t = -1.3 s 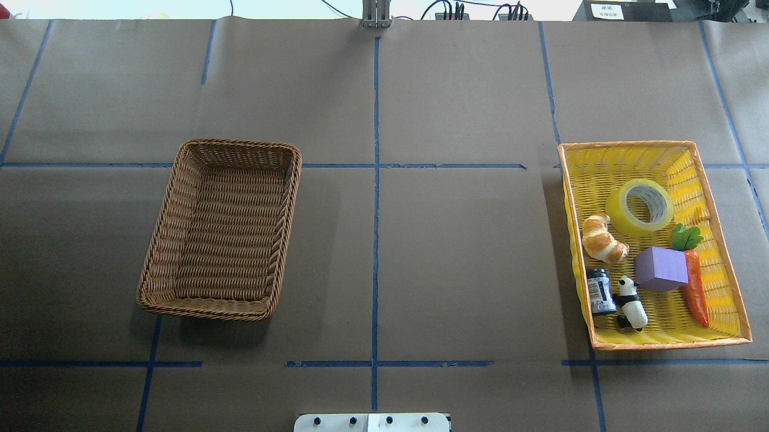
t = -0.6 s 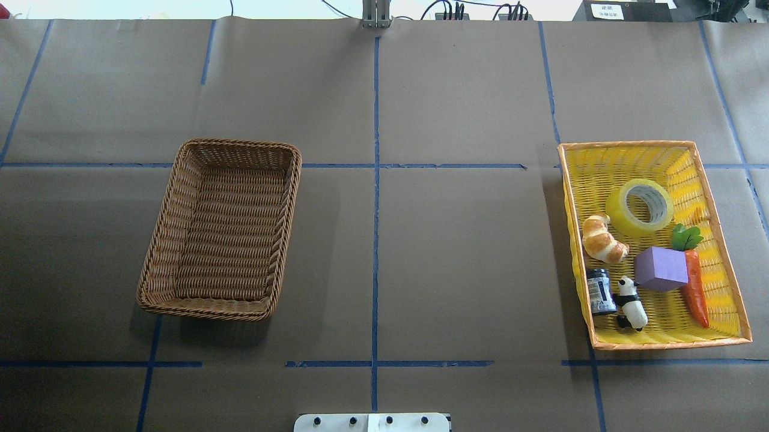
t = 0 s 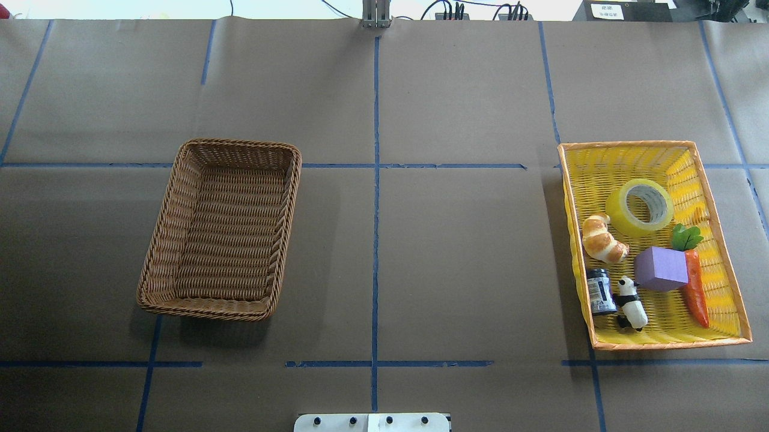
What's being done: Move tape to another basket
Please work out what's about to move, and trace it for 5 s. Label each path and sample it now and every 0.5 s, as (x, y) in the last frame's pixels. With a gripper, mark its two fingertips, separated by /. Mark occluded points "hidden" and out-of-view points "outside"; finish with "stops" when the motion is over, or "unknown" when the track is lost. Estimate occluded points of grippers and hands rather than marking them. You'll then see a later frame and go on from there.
robot's right gripper: outside outside outside outside (755, 154)/outside (676, 173)/(720, 174) (652, 193)/(695, 193) (647, 207)/(689, 206) (643, 210)/(686, 209) (642, 209)/(681, 208) (651, 210)/(663, 210)

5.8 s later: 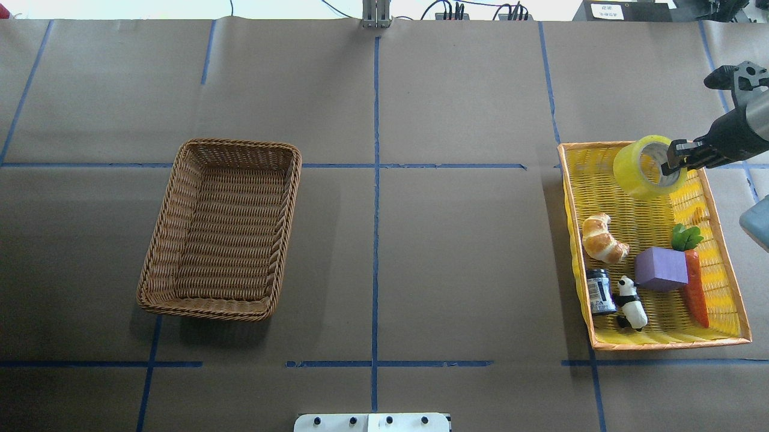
yellow tape roll: (649, 167) (614, 141) (537, 129) (498, 137) (472, 134) (439, 166) (411, 237) (385, 293) (377, 303) (368, 313) (359, 322)
robot's left gripper: outside outside outside (68, 195)/(102, 182) (182, 200)/(207, 167) (228, 200)/(234, 150) (248, 223)/(243, 168) (283, 250)/(270, 191) (325, 289)/(314, 228) (342, 306)/(333, 245) (347, 310)/(338, 250)
robot's right gripper: (662, 171)/(670, 172) (625, 149)/(633, 151) (547, 146)/(556, 151) (508, 158)/(516, 165) (478, 158)/(484, 167) (441, 190)/(444, 199) (409, 264)/(411, 272) (384, 310)/(386, 317) (376, 319)/(378, 326) (368, 326)/(371, 333) (356, 341)/(358, 347)

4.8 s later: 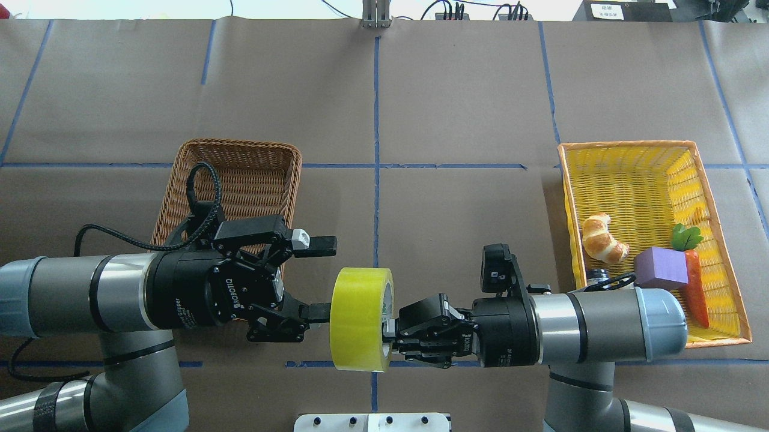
yellow tape roll: (363, 319) (354, 327) (347, 329) (345, 329) (345, 329) (345, 330) (343, 331) (323, 316) (279, 273) (246, 236) (235, 226)
robot's left gripper: (346, 309)/(337, 248) (348, 311)/(340, 250) (350, 312)/(343, 251) (355, 317)/(349, 262) (359, 312)/(356, 270) (365, 304)/(364, 291) (364, 305)/(363, 292) (350, 297)/(349, 284) (300, 249)/(299, 237) (269, 215)/(273, 205) (259, 207)/(265, 199)
robot's right gripper: (362, 335)/(365, 342) (351, 345)/(354, 352) (348, 345)/(351, 352) (345, 344)/(348, 351) (346, 343)/(348, 350) (345, 337)/(347, 347) (349, 326)/(358, 359) (351, 325)/(361, 360) (358, 317)/(367, 348) (392, 235)/(412, 261) (454, 173)/(488, 193)

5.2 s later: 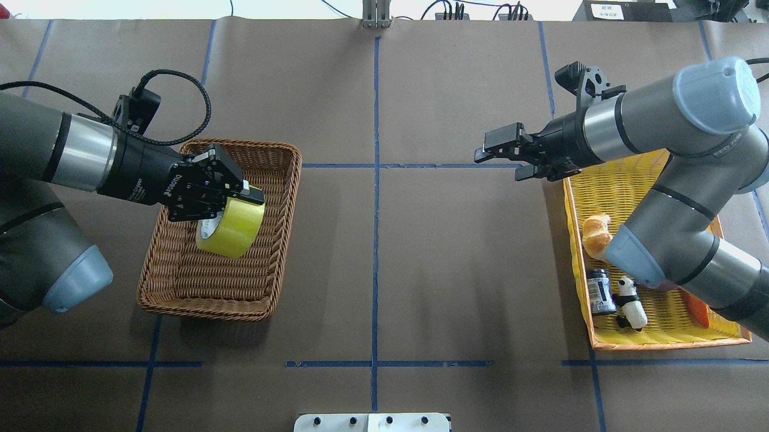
yellow tape roll: (231, 222) (220, 209) (212, 212) (211, 226) (217, 239) (223, 245) stops
robot's left gripper: (256, 207)/(263, 199) (247, 199)/(254, 194) (240, 208)/(249, 206) (233, 225)/(242, 225) (239, 240)/(251, 241) (218, 236)/(260, 237) (176, 212)/(226, 216) (101, 177)/(151, 184) outside/(44, 154) outside outside
robot's right gripper: (478, 158)/(515, 174) (533, 126)/(574, 130) (601, 124)/(644, 116) (684, 128)/(729, 116) (734, 138)/outside (757, 147)/outside outside outside outside outside outside

